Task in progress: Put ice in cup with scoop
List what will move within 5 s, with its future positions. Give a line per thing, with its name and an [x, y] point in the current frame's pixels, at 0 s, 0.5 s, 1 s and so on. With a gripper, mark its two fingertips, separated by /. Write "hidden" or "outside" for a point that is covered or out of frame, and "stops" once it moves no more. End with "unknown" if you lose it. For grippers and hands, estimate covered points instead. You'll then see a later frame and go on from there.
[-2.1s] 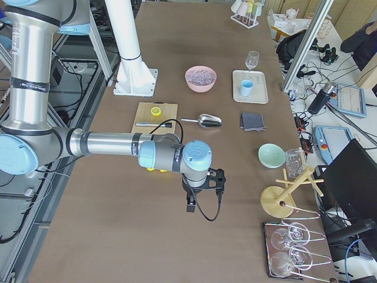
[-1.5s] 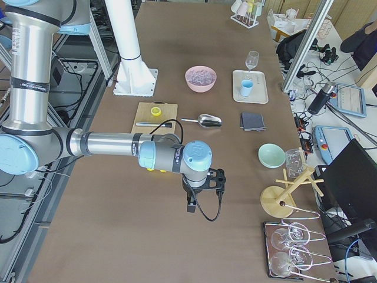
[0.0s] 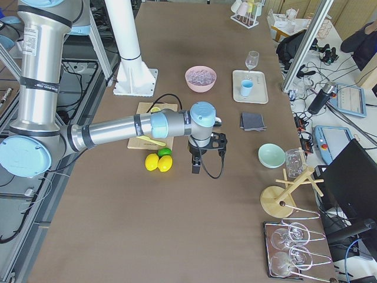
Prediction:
metal scoop: [206, 121] [206, 121] [206, 121] [206, 121] [206, 121] [206, 121] [206, 121] [206, 121] [208, 119] [211, 116] [213, 112]
robot's left gripper: [209, 1]/[208, 5] [211, 5]/[208, 9] [213, 13]/[207, 17] [215, 21]/[207, 24] [211, 33]/[201, 35] [201, 47]/[190, 49] [197, 53]/[185, 56] [195, 54]/[183, 57] [194, 58]/[182, 60] [192, 64]/[180, 65] [194, 68]/[182, 69]
robot's right gripper: [195, 154]/[195, 172] [193, 130]/[193, 145] [190, 120]/[189, 133] [191, 116]/[190, 128] [186, 116]/[184, 127] [184, 117]/[182, 127] [184, 117]/[183, 127] [184, 120]/[183, 126] [183, 121]/[183, 124] [182, 119]/[182, 121] [190, 117]/[191, 120]

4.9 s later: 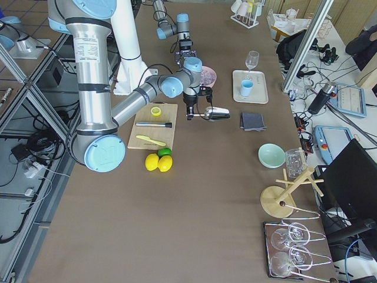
metal scoop: [213, 114] [210, 107] [206, 99] [201, 92] [196, 84] [195, 80] [194, 77] [194, 74] [194, 75] stops
robot's left gripper: [193, 67]/[181, 68] [199, 67]/[187, 68] [203, 68]/[191, 69] [204, 70]/[192, 70] [205, 69]/[192, 70] [204, 69]/[192, 70] [205, 70]/[193, 70] [207, 70]/[195, 71] stops
robot's right gripper: [189, 117]/[189, 120] [189, 114]/[190, 117] [187, 105]/[190, 107] [185, 95]/[188, 97] [184, 93]/[187, 94] [180, 83]/[184, 85] [180, 73]/[184, 75] [182, 70]/[185, 71] [181, 69]/[184, 70] [182, 71]/[186, 72] [185, 74]/[188, 75]

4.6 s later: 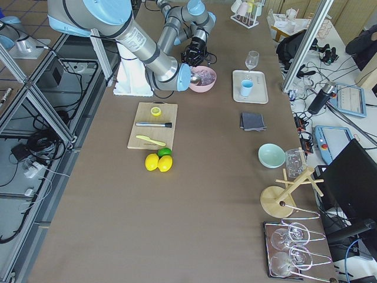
metal scoop: [194, 76] [195, 78] [196, 79] [196, 81] [196, 83] [195, 84] [194, 84] [193, 83] [194, 82] [195, 80] [197, 79]
robot's right gripper: [183, 72]/[186, 73] [186, 75]/[189, 76] [186, 78]/[189, 79] [185, 86]/[188, 86] [185, 91]/[189, 91] [186, 94]/[189, 94] [185, 95]/[189, 96] [182, 95]/[185, 95] [181, 93]/[184, 94] [184, 91]/[187, 93] [186, 89]/[189, 90]

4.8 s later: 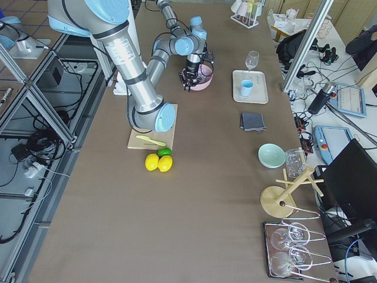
metal scoop: [196, 80] [198, 78] [200, 76] [202, 75] [212, 73] [222, 71] [226, 72] [229, 74] [233, 75] [234, 73] [236, 71]
robot's left gripper: [211, 68]/[199, 71] [211, 68]/[199, 71] [212, 66]/[200, 69] [212, 63]/[200, 66] [206, 52]/[195, 55] [205, 38]/[194, 41] [213, 17]/[203, 22] [208, 6]/[201, 11] [204, 1]/[201, 6] outside/[202, 2] outside/[202, 2]
robot's right gripper: [185, 90]/[188, 91] [187, 88]/[190, 89] [190, 86]/[193, 87] [195, 84]/[198, 85] [199, 82]/[202, 84] [202, 82]/[205, 85] [205, 86]/[206, 88] [202, 81]/[202, 84] [209, 72]/[209, 75] [213, 66]/[213, 69] [215, 63]/[214, 66]

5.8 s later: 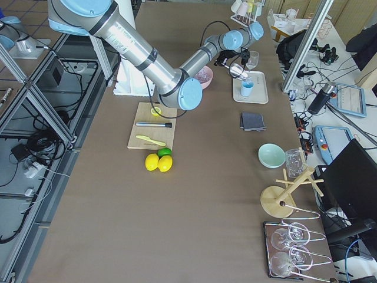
metal scoop: [237, 71] [237, 71] [236, 73] [234, 76] [226, 86] [215, 101] [210, 111] [208, 116] [206, 119] stops
robot's right gripper: [215, 62]/[214, 65] [215, 62]/[214, 65] [215, 62]/[214, 65] [213, 67]/[212, 69] [202, 83]/[202, 86] [190, 100]/[189, 102] [186, 113]/[186, 115] [183, 117]/[183, 120] [182, 119]/[182, 121] stops

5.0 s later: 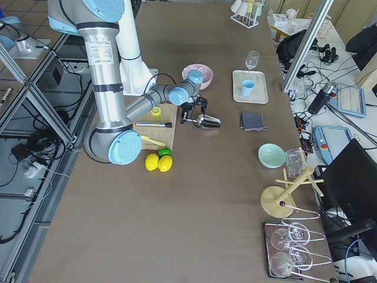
robot's right gripper: [182, 120]/[182, 123] [183, 119]/[183, 125] [184, 115]/[183, 127] [184, 110]/[183, 122] [194, 105]/[193, 117] [200, 130]/[203, 144] [198, 164]/[201, 182] [190, 188]/[192, 209] [190, 186]/[190, 207] [189, 188]/[188, 209] [188, 190]/[187, 211]

